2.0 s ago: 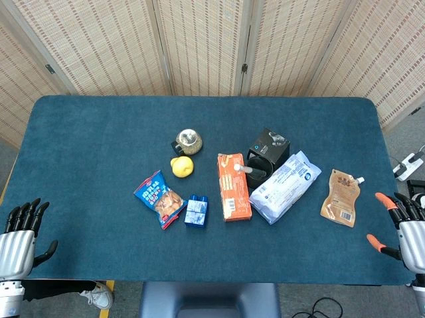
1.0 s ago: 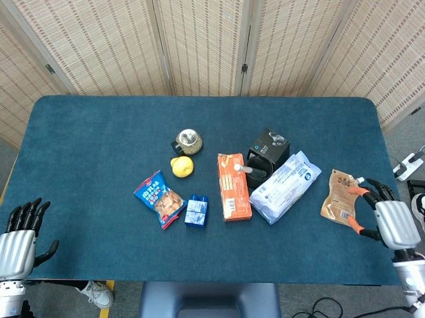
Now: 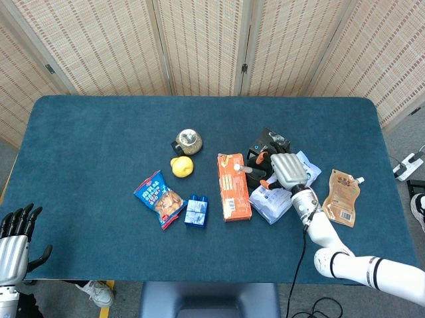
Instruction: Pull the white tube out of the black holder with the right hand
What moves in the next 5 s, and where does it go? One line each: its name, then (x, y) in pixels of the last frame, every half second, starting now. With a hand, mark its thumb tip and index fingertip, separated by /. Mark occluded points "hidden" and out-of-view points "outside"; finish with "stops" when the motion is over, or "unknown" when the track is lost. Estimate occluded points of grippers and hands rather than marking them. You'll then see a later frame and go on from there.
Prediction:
white-capped clear tube: (250, 170) (250, 170) (250, 170) (250, 170) (254, 166) (280, 162) (294, 161) (297, 160) (300, 160) (302, 158) (308, 156)
left robot hand: (50, 246)/(41, 207) (51, 245)/(42, 207) (50, 245)/(41, 207) (48, 246)/(39, 207) (49, 245)/(40, 207) (54, 244)/(46, 206) (56, 244)/(48, 206) (58, 243)/(52, 205) stops
right robot hand: (260, 182)/(257, 162) (251, 178)/(249, 163) (247, 175)/(246, 165) (246, 173)/(246, 164) (254, 170)/(256, 158) (282, 165)/(284, 154) (296, 164)/(297, 153) (303, 162)/(302, 151) (301, 164)/(303, 153) (307, 161)/(307, 150) (307, 161)/(309, 150)

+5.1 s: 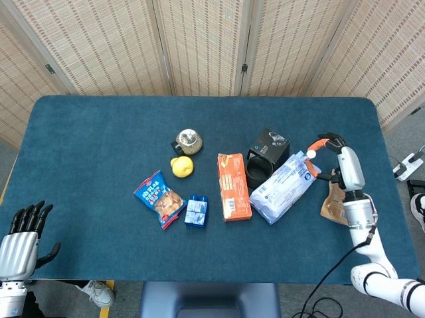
white-capped clear tube: (309, 156) (302, 158) (307, 158) (303, 159) (301, 157) (289, 157) (271, 158) (263, 163) (259, 169) (255, 174) (254, 176)
right robot hand: (307, 162)/(309, 150) (308, 162)/(309, 150) (308, 163)/(309, 152) (305, 164)/(306, 152) (302, 162)/(304, 150) (290, 161)/(292, 149) (272, 162)/(275, 149) (264, 165)/(268, 151) (273, 171)/(278, 148) (292, 179)/(298, 140) (342, 216)/(354, 171)

